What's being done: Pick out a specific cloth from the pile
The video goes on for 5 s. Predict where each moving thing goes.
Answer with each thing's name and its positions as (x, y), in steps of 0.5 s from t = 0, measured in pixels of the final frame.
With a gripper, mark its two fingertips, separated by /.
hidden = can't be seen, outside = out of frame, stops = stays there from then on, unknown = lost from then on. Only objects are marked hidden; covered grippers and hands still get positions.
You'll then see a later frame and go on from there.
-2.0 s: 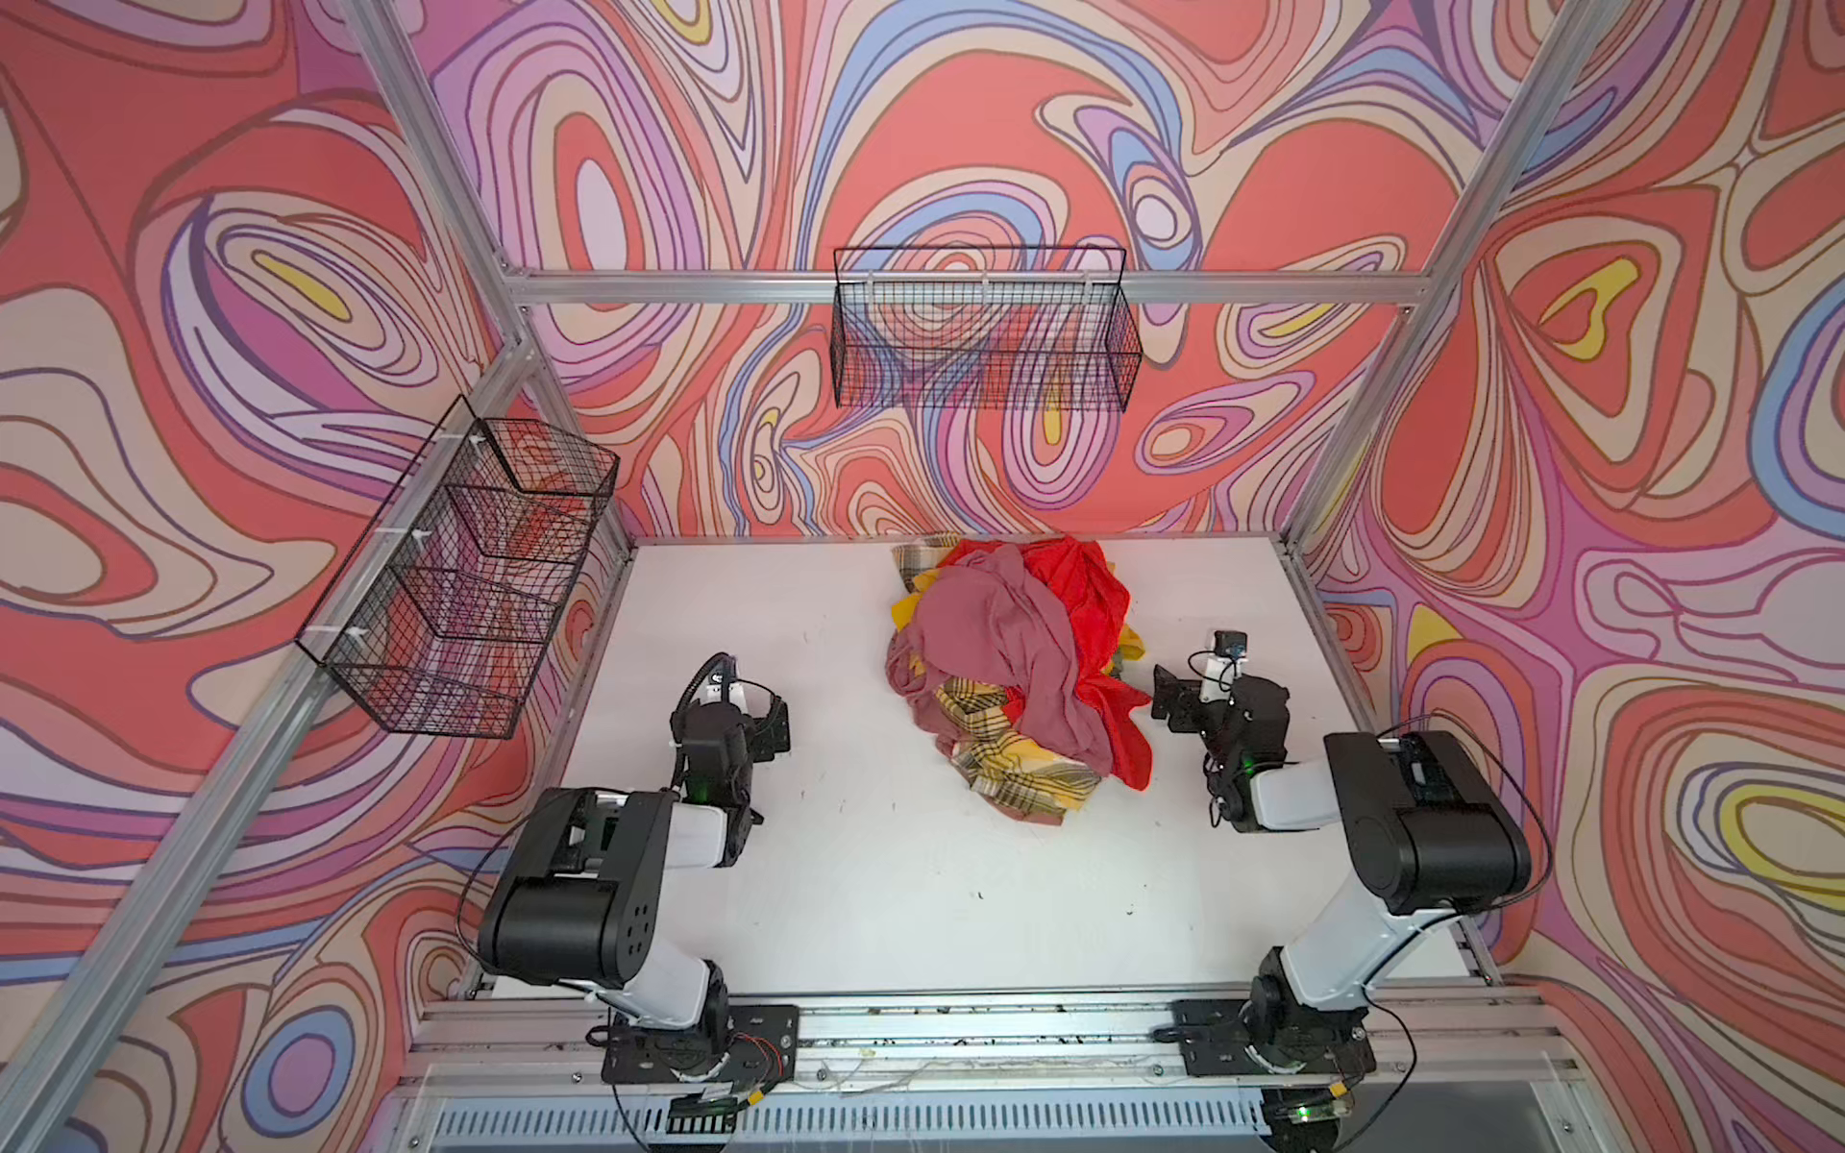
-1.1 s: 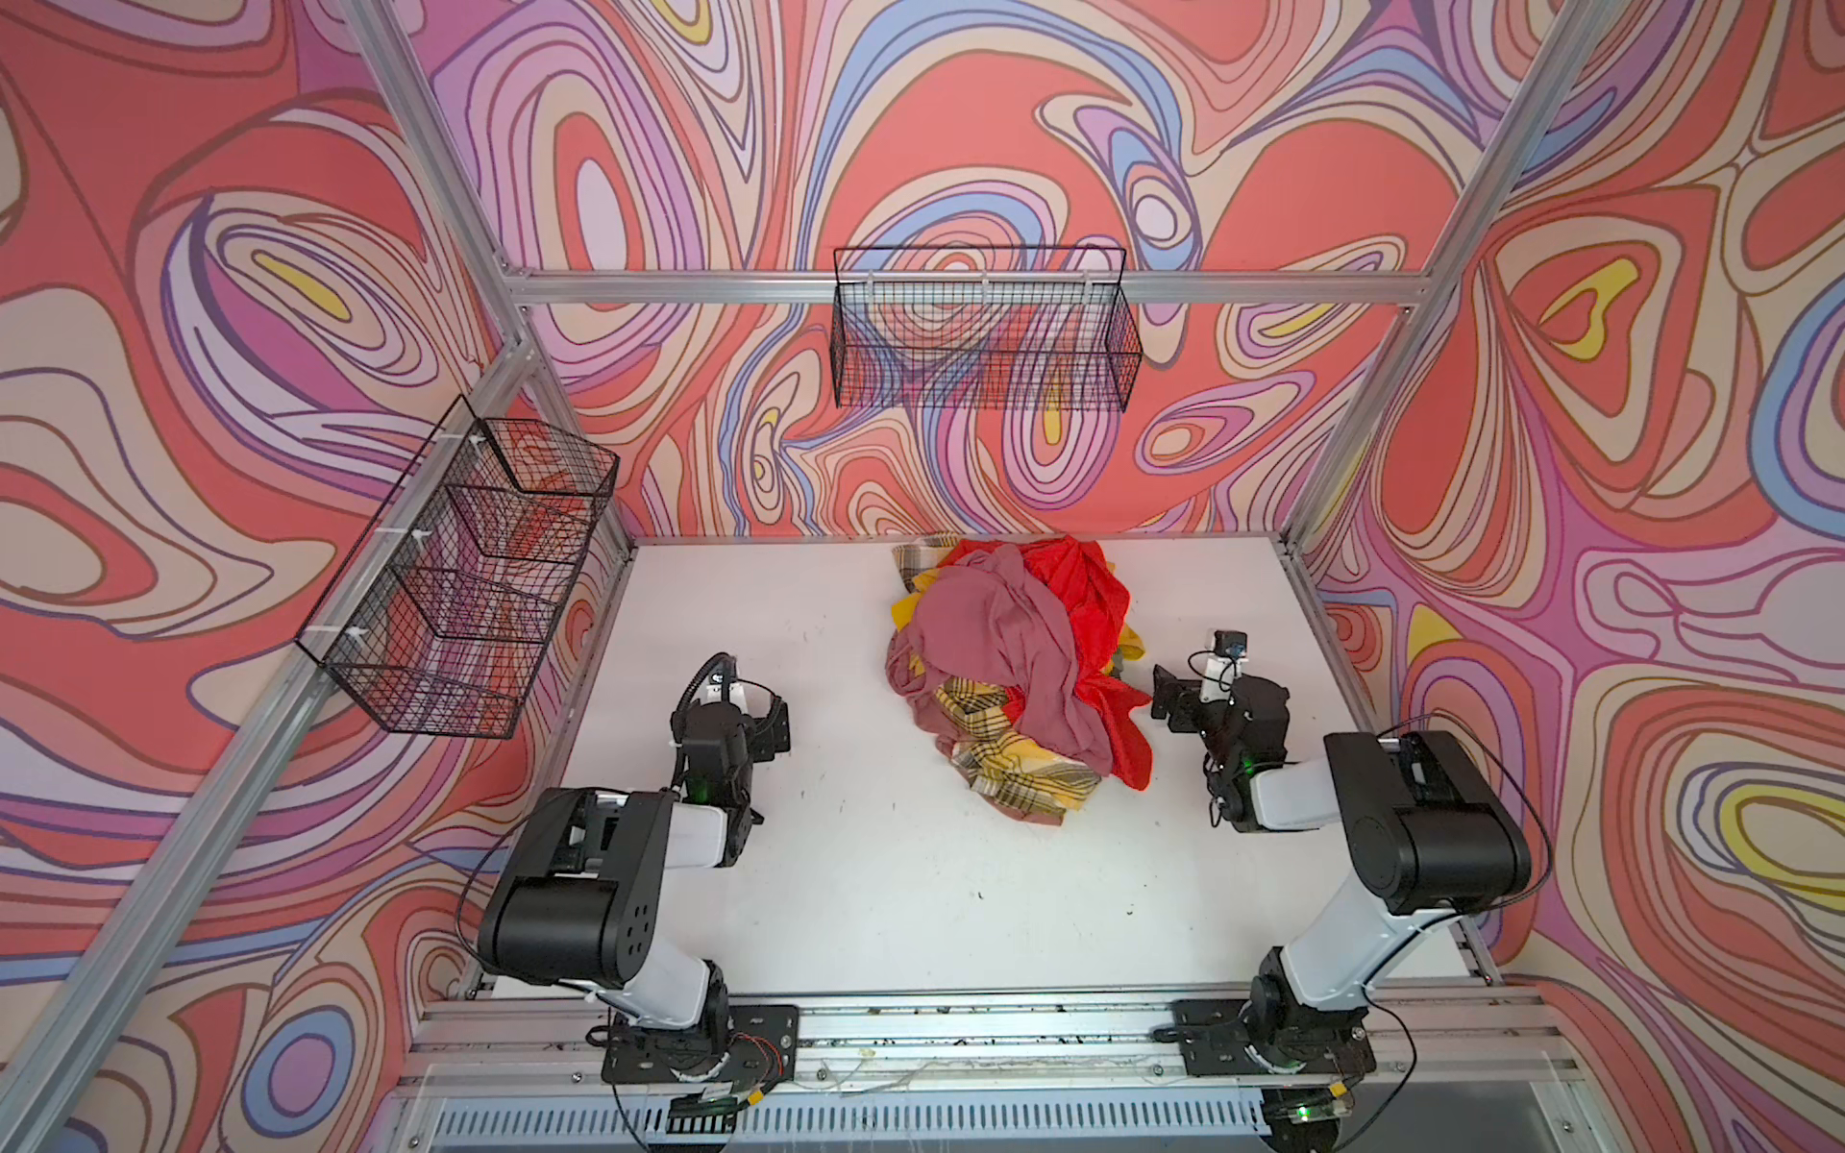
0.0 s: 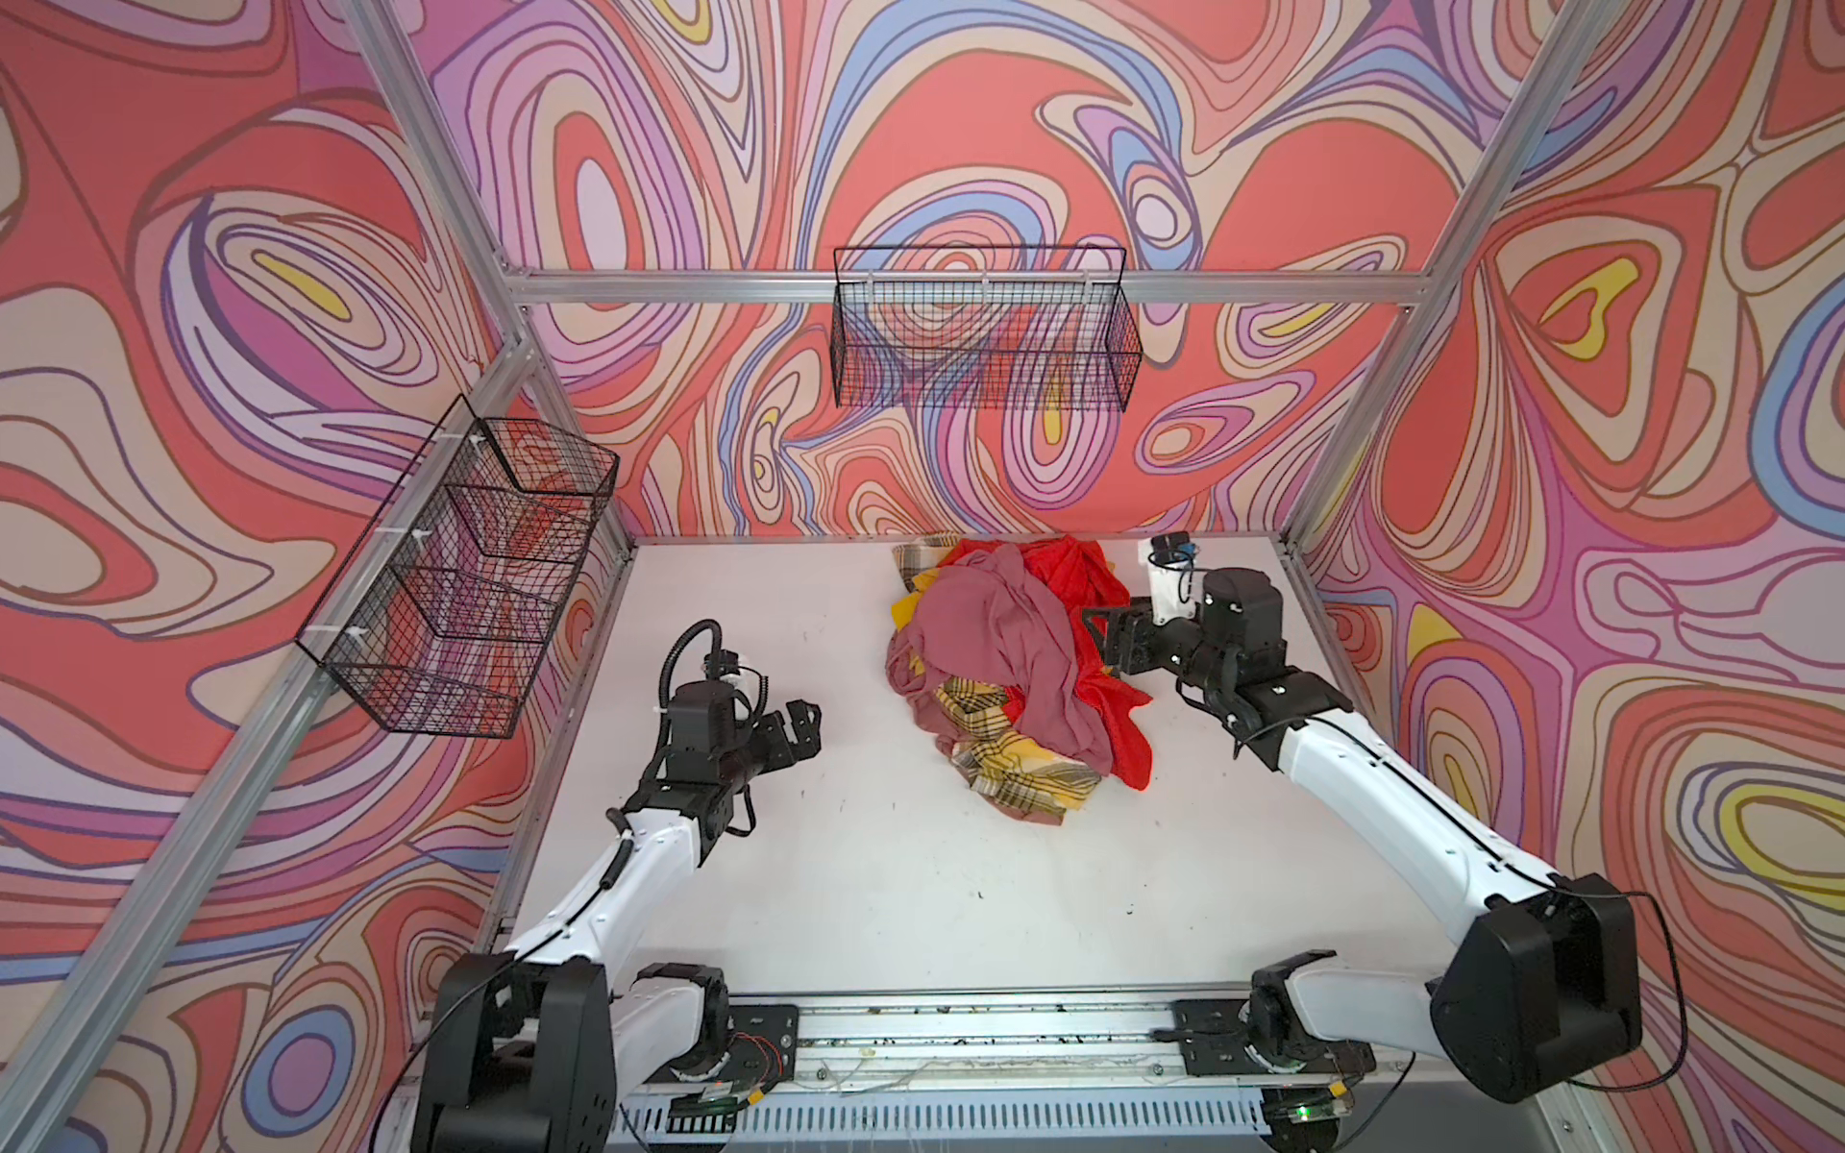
dusty pink shirt with logo: (946, 706) (946, 706) (946, 706) (946, 706) (951, 710) (962, 717) (974, 726) (982, 730) stops
mauve cloth: (1006, 643) (1006, 643) (1006, 638) (1004, 635) (1010, 632) (1024, 628) (1040, 626) (1048, 631) (1059, 639) stops
yellow plaid cloth: (1003, 738) (1003, 738) (1003, 738) (1003, 738) (1009, 739) (1020, 742) (1031, 746) (1040, 751) (1051, 757) stops
robot's left gripper: (755, 729)/(817, 712) (769, 729)/(829, 711) (759, 729)/(820, 710) (753, 730)/(815, 710) (750, 730)/(813, 710) (745, 732)/(809, 712) (744, 732)/(809, 712) (751, 732)/(815, 713) (791, 720)/(844, 708) (866, 721)/(907, 712) (901, 697)/(933, 680)
robot's right gripper: (1083, 614)/(1128, 604) (960, 723)/(991, 690) (917, 751)/(939, 717) (915, 750)/(928, 724) (934, 722)/(941, 708) (954, 698)/(954, 698) (968, 671)/(969, 671) (979, 675)/(979, 675) (1010, 674)/(1010, 674) stops

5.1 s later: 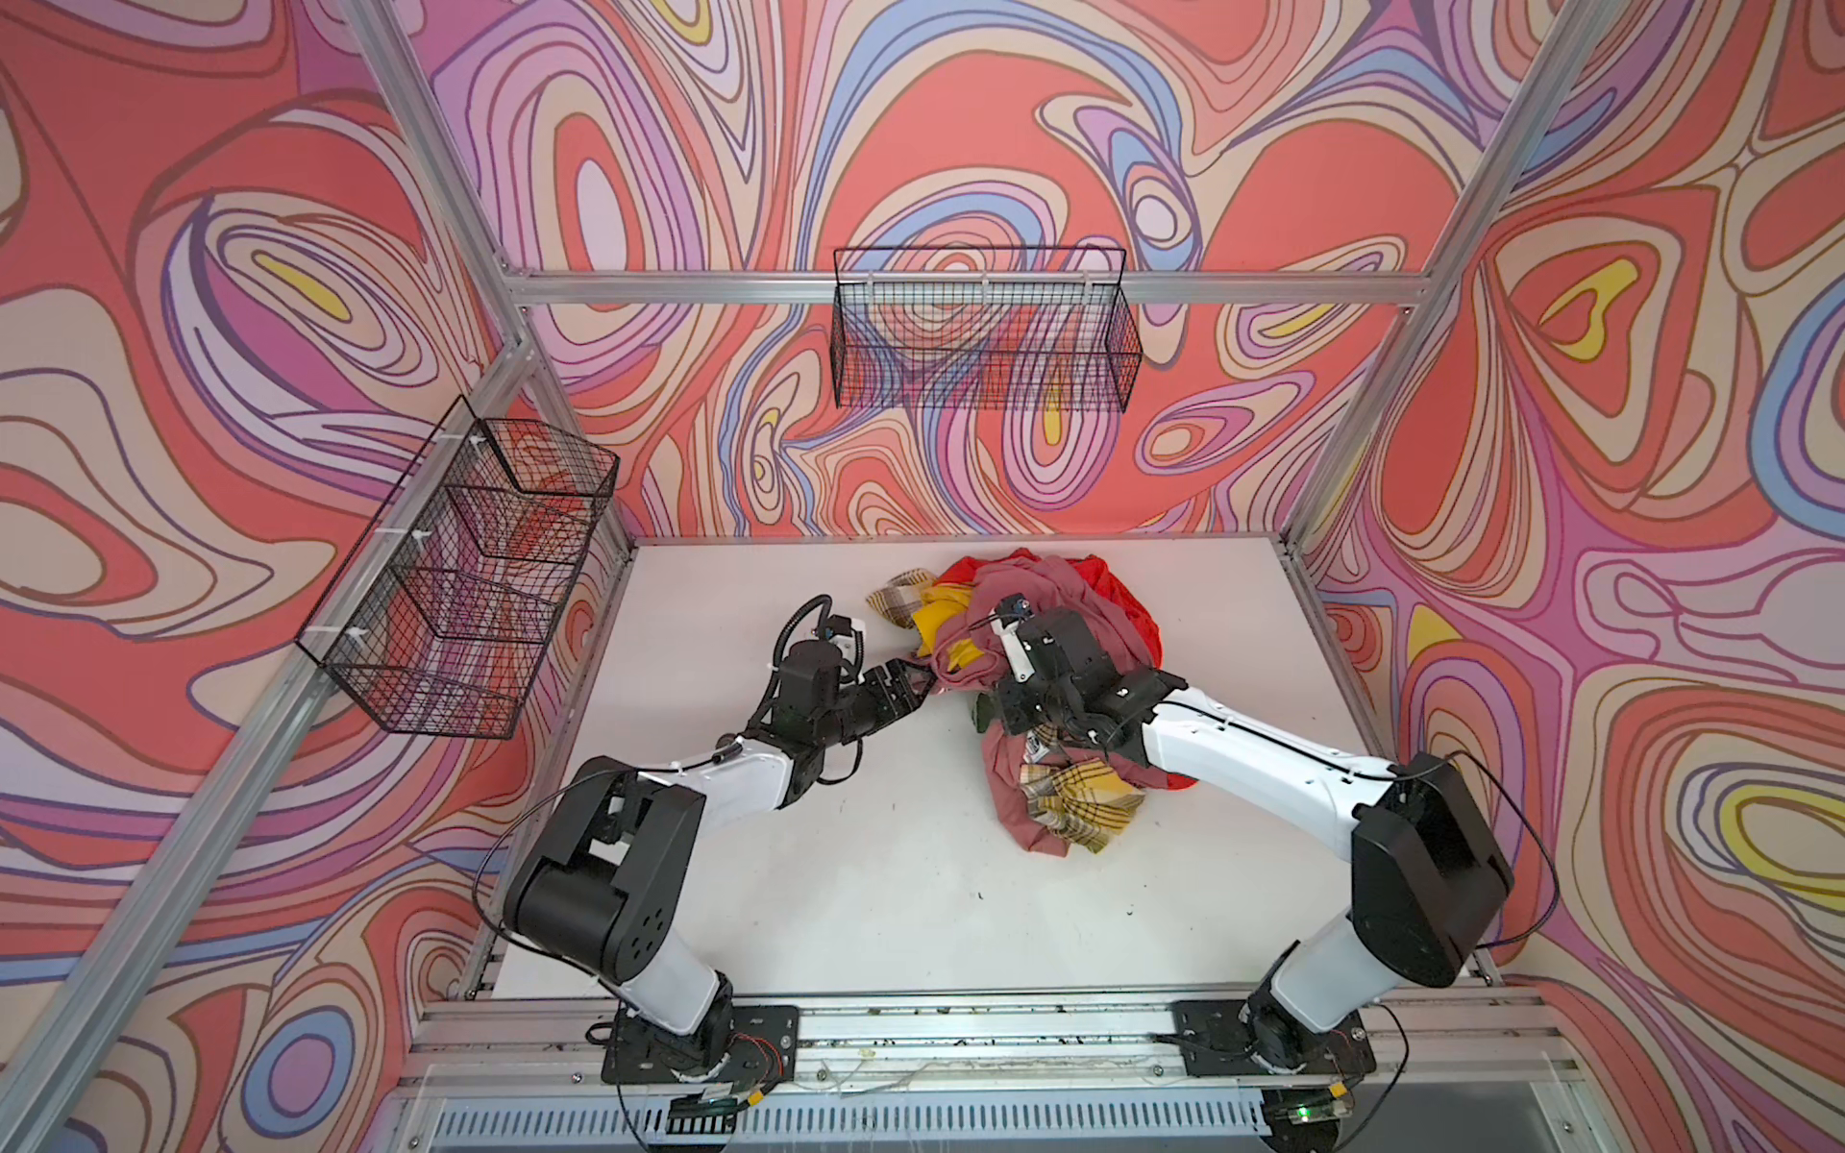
dusty pink shirt with logo: (995, 732) (994, 738) (990, 751) (983, 753) (964, 742) (931, 720) (907, 701) (812, 688) (792, 740) (826, 776) (839, 783)
mauve cloth: (1061, 643) (1061, 643) (1059, 644) (1053, 646) (1047, 646) (1040, 646) (1034, 648) (1018, 657) stops
robot's left gripper: (905, 692)/(936, 674) (927, 673)/(930, 670) (918, 664)/(920, 663) (918, 657)/(920, 656) (921, 617)/(924, 617) (946, 589)/(949, 589) (895, 560)/(898, 561) (781, 545)/(784, 545) (754, 605)/(758, 605) (782, 689)/(786, 689) (763, 782)/(766, 781)
robot's right gripper: (1001, 684)/(1001, 684) (991, 687)/(1010, 680) (977, 687)/(1023, 670) (983, 672)/(1038, 655) (995, 685)/(1051, 670) (996, 695)/(1049, 679) (1000, 680)/(1054, 668) stops

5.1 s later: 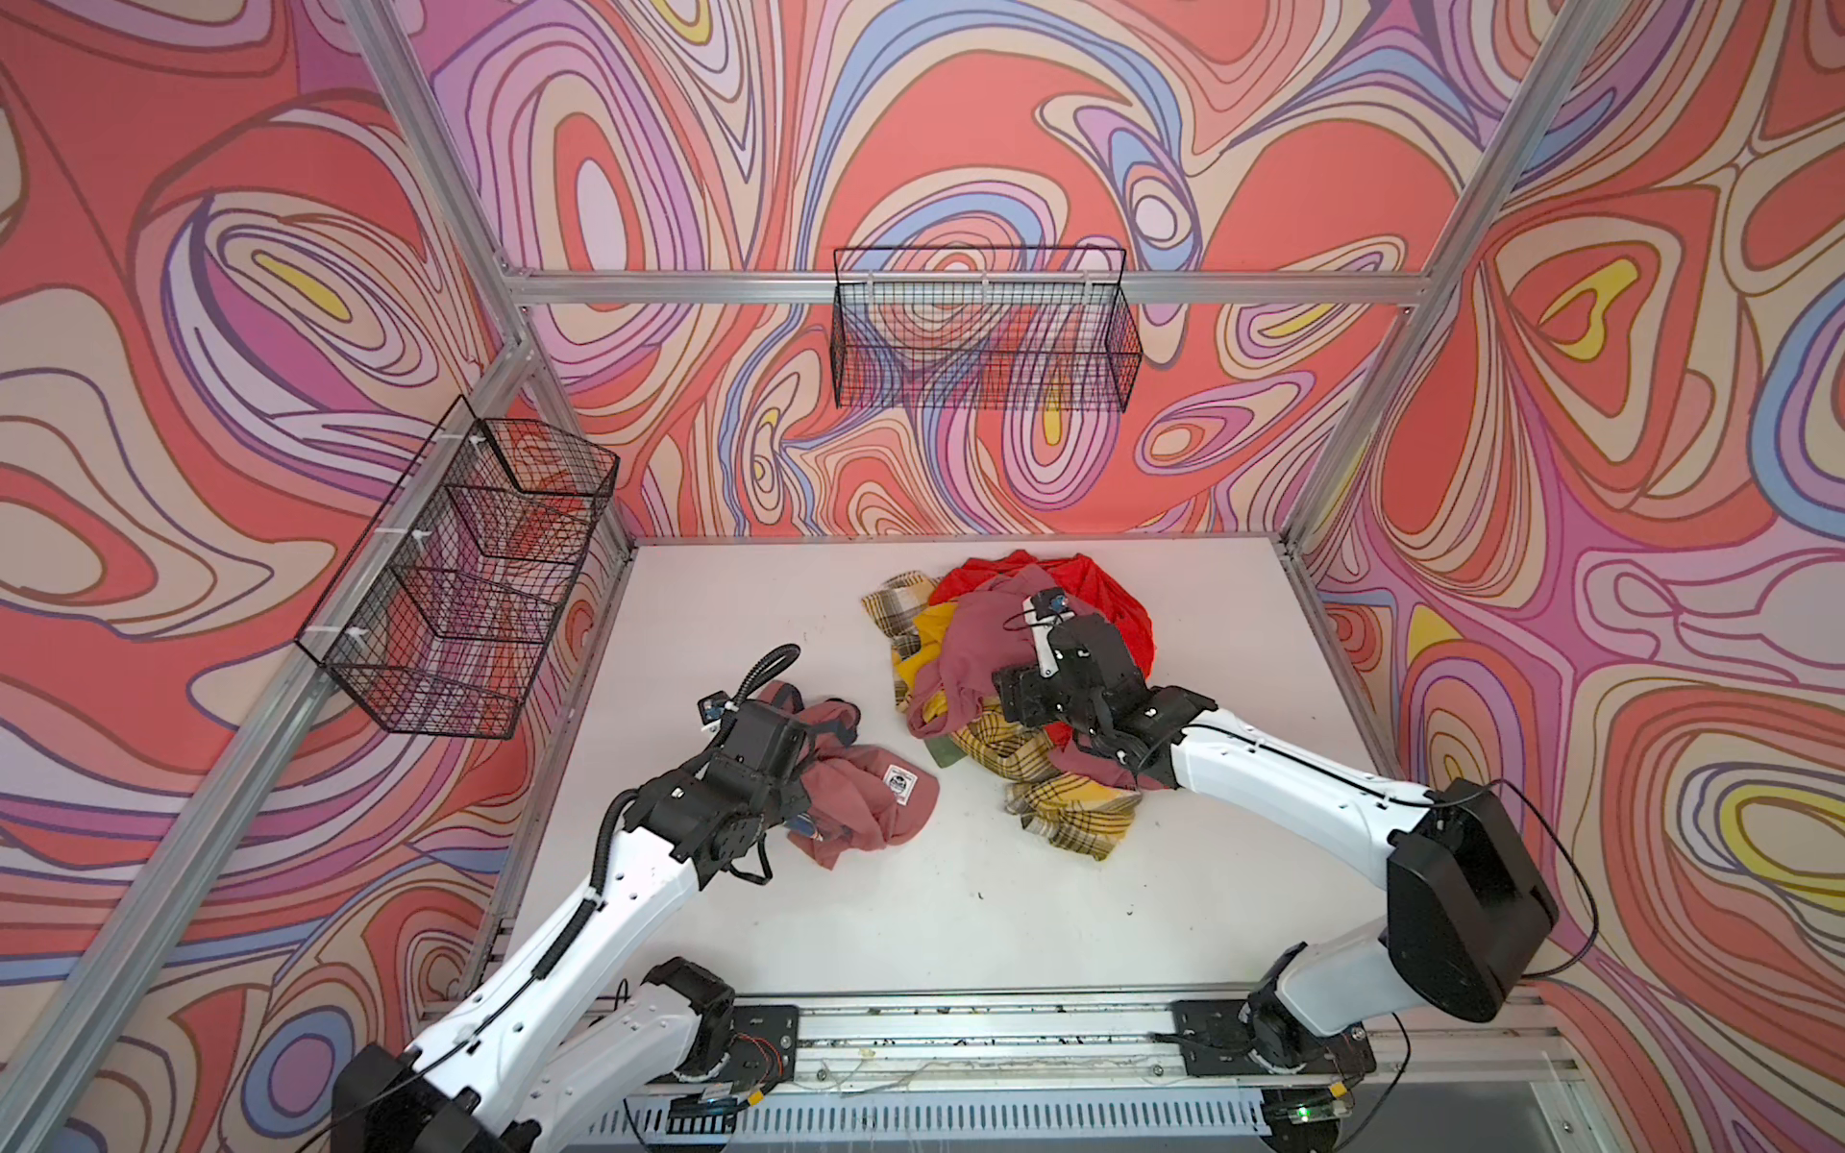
dusty pink shirt with logo: (842, 784) (842, 784) (840, 784) (834, 786) (828, 791) (822, 790) (805, 741) (770, 653) (770, 660) (778, 678) (778, 680)
robot's left gripper: (766, 788)/(769, 787) (759, 796)/(798, 780) (761, 762)/(833, 755) (796, 756)/(869, 774) (809, 786)/(877, 803) (826, 795)/(840, 796) (796, 713)/(810, 712) (735, 633)/(750, 631) (760, 637)/(773, 638) (780, 685)/(792, 687) (753, 681)/(808, 685)
robot's right gripper: (994, 676)/(1047, 663) (996, 678)/(1048, 665) (1003, 670)/(1056, 654) (1009, 671)/(1065, 648) (1011, 672)/(1067, 648) (1017, 670)/(1073, 644) (1021, 666)/(1078, 640) (1022, 664)/(1079, 638) (1047, 659)/(1107, 635) (1070, 664)/(1128, 639) (1104, 664)/(1164, 642)

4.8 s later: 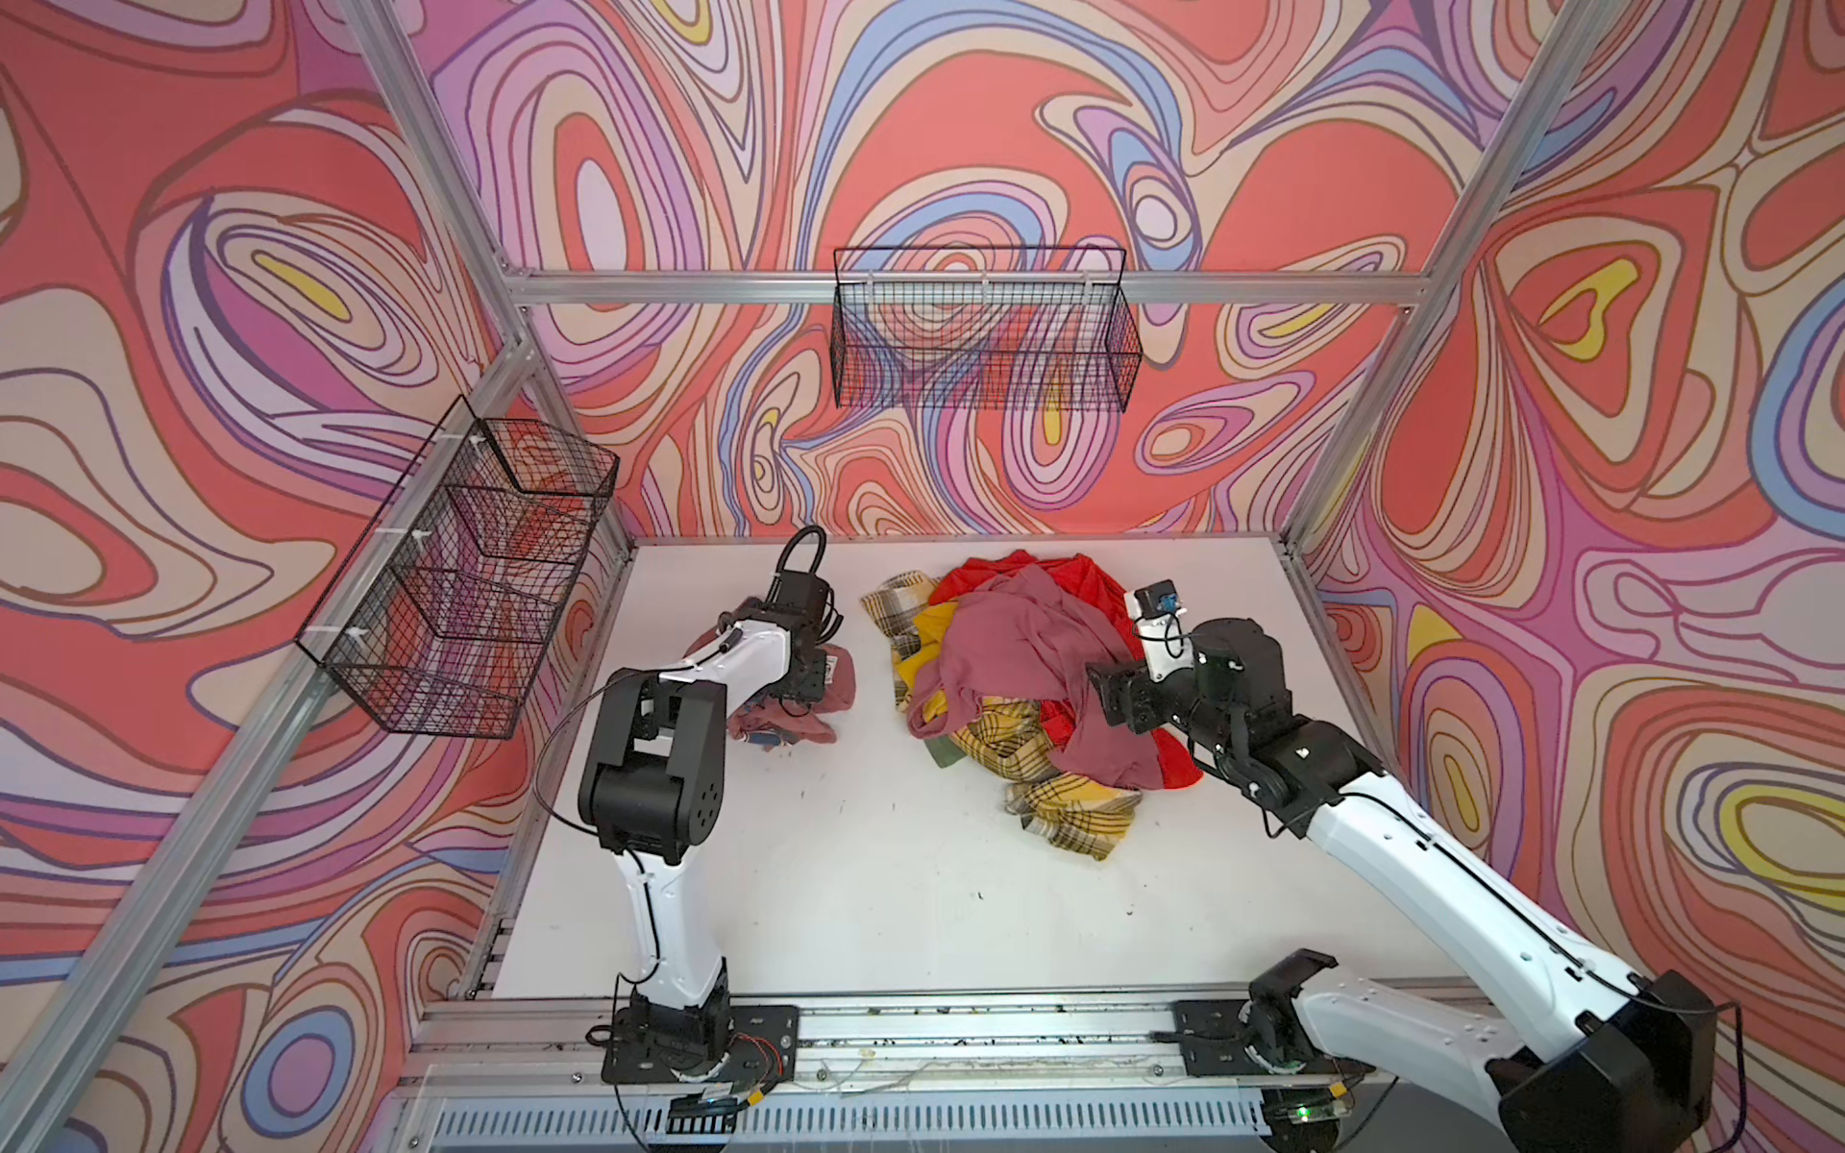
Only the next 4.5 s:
robot's left gripper: (763, 681)/(805, 685) (736, 649)/(808, 649) (736, 659)/(812, 660) (705, 684)/(785, 678) (687, 709)/(768, 699) (682, 723)/(762, 713) (675, 727)/(751, 717) (682, 715)/(753, 705) (706, 696)/(775, 693) (708, 696)/(778, 694)
robot's right gripper: (1088, 667)/(1146, 643) (1143, 649)/(1205, 636) (1194, 634)/(1251, 632) (1218, 654)/(1273, 669) (1216, 671)/(1270, 686) (1192, 675)/(1250, 683) (1162, 673)/(1223, 672) stops

